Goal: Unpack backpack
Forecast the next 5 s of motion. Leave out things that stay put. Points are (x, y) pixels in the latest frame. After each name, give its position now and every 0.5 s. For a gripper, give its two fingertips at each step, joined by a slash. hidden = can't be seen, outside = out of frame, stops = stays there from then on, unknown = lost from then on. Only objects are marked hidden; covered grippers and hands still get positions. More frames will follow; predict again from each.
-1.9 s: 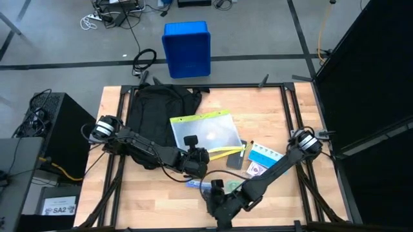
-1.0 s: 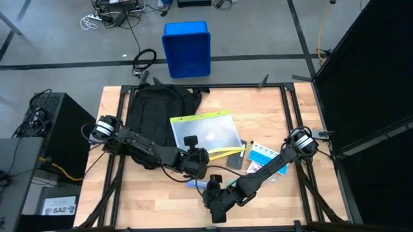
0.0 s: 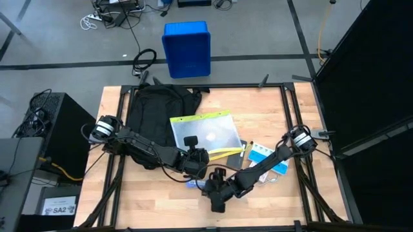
left gripper: (206, 153)/(206, 155) (206, 153)/(206, 155) (206, 153)/(206, 155) (206, 153)/(206, 155) (206, 153)/(206, 155) (202, 152)/(202, 154) (199, 153)/(199, 155) (196, 153)/(196, 155) stops
right gripper: (200, 183)/(201, 194) (198, 182)/(200, 192) (205, 184)/(206, 193) (212, 176)/(213, 186) (203, 188)/(203, 201) (191, 186)/(192, 202) (189, 186)/(191, 202) (187, 186)/(190, 201) (184, 187)/(186, 202) (185, 190)/(185, 199) (193, 185)/(193, 192)

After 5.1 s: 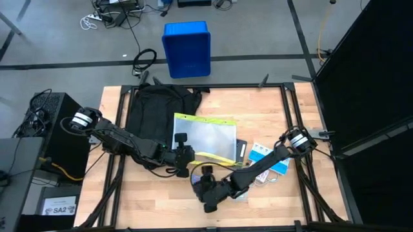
slim blue packet: (205, 183) (205, 183) (205, 183) (205, 183) (205, 183) (206, 182) (206, 180) (205, 175) hidden hidden hidden
right gripper: (194, 184)/(194, 191) (201, 167)/(201, 175) (198, 153)/(199, 160) (199, 151)/(201, 160) (205, 175)/(205, 186) (207, 178)/(205, 187) (208, 177)/(206, 184) (208, 168)/(206, 175) (208, 153)/(206, 160) (208, 142)/(206, 149) (211, 147)/(208, 156)

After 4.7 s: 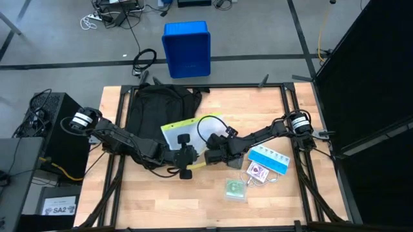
clear case with green contents: (236, 189) hidden hidden hidden hidden hidden (217, 177) hidden hidden (205, 143) (206, 143)
right gripper: (208, 139)/(206, 146) (213, 153)/(210, 163) (218, 167)/(214, 179) (223, 182)/(219, 195) (225, 176)/(224, 192) (223, 173)/(222, 191) (214, 169)/(211, 186) (205, 150)/(202, 166) (200, 137)/(198, 153) (203, 141)/(200, 157) (222, 153)/(218, 168)

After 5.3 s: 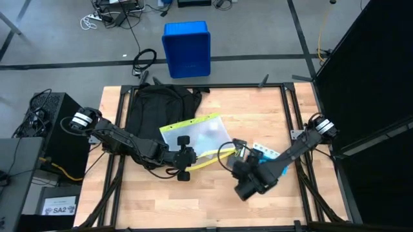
purple and white card box: hidden hidden (257, 171) (257, 171) (257, 171) (256, 172) (253, 172) (237, 170) (219, 165) (210, 163) hidden
right gripper: (236, 162)/(232, 175) (245, 163)/(242, 176) (256, 154)/(252, 173) (255, 156)/(252, 176) (254, 159)/(252, 179) (251, 160)/(250, 179) (248, 162)/(246, 180) (238, 161)/(235, 179) (221, 156)/(217, 174) (213, 151)/(208, 169) (208, 138)/(202, 154)

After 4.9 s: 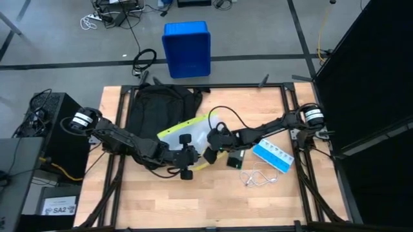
clear zip pouch with yellow trim: (194, 142) (192, 141) (192, 141) (193, 141) (193, 141) (193, 141) (193, 141) (194, 141) (197, 141) (206, 144) (203, 149)
clear case with green contents: (202, 140) (200, 139) (199, 139) (199, 139) (199, 139) (199, 139) (199, 139) (200, 139) (202, 140) (207, 144) (205, 149)
purple and white card box: hidden hidden hidden (206, 145) (206, 145) (206, 145) (206, 145) (207, 145) (208, 147) (211, 154) (209, 155)
left gripper: (201, 155)/(201, 157) (200, 155)/(200, 157) (199, 156)/(199, 158) (199, 156)/(199, 158) (199, 156)/(199, 158) (199, 156)/(199, 158) (199, 156)/(199, 158) (199, 156)/(199, 158) (199, 154)/(199, 156) (198, 151)/(198, 153) (193, 147)/(193, 149)
right gripper: (208, 139)/(203, 155) (207, 137)/(202, 153) (206, 138)/(201, 155) (215, 143)/(212, 155) (218, 148)/(216, 157) (218, 152)/(216, 161) (217, 151)/(215, 158) (216, 144)/(214, 149) (219, 146)/(218, 150) (225, 147)/(224, 150) (223, 147)/(223, 151)

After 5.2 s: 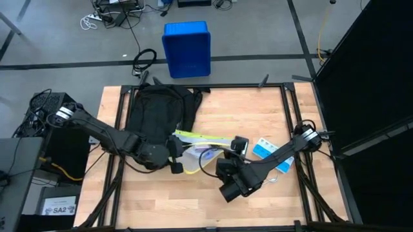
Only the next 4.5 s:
clear zip pouch with yellow trim: (202, 151) (202, 152) (202, 154) (202, 155) (203, 157) (205, 159) stops
slim blue packet: (207, 153) (206, 155) (204, 156) (204, 157) (206, 160) (208, 162) (207, 165) stops
clear case with green contents: (204, 151) (203, 153) (203, 156) (202, 158) stops
purple and white card box: (208, 155) (208, 155) (207, 154) (207, 155) (208, 158) (209, 161) (210, 164) stops
right gripper: (223, 148)/(222, 151) (220, 148)/(219, 151) (218, 149)/(217, 152) (215, 149)/(215, 153) (214, 152)/(213, 156) (212, 154)/(212, 159) (215, 156)/(215, 164) (218, 158)/(217, 169) (229, 163)/(227, 176) (244, 160)/(242, 173)

